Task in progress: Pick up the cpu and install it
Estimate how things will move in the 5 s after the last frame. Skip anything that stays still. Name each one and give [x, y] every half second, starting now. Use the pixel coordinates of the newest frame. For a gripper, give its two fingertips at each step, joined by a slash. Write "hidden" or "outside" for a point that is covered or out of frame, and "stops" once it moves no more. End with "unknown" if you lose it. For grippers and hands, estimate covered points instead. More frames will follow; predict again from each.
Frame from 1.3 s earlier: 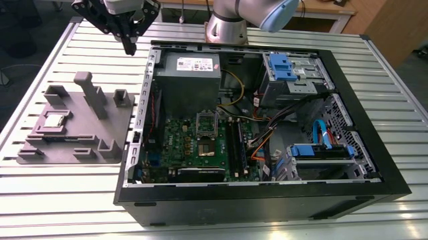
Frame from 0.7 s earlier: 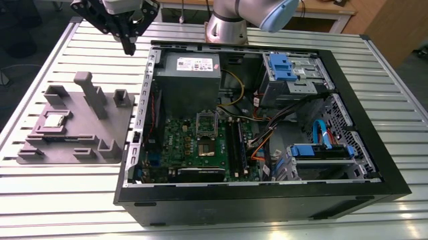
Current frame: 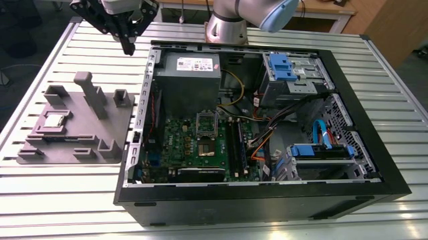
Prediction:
gripper: [131, 56]/[131, 56] [131, 56]/[130, 56] [130, 56]/[130, 56] [130, 56]/[129, 56] [129, 56]/[129, 56] [128, 56]/[128, 56] [127, 56]/[127, 56] [125, 56]/[125, 56] [123, 56]/[123, 56] stops

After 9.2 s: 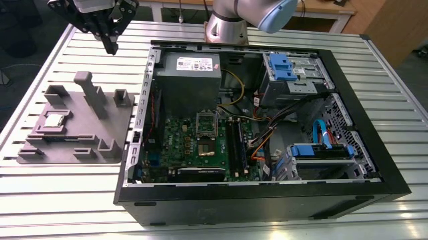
gripper: [114, 56]/[114, 56] [114, 56]/[113, 56] [113, 56]/[113, 56] [112, 56]/[112, 56] [111, 56]/[111, 56] [110, 56]/[110, 56] [110, 56]/[109, 56] [109, 56]/[108, 56] stops

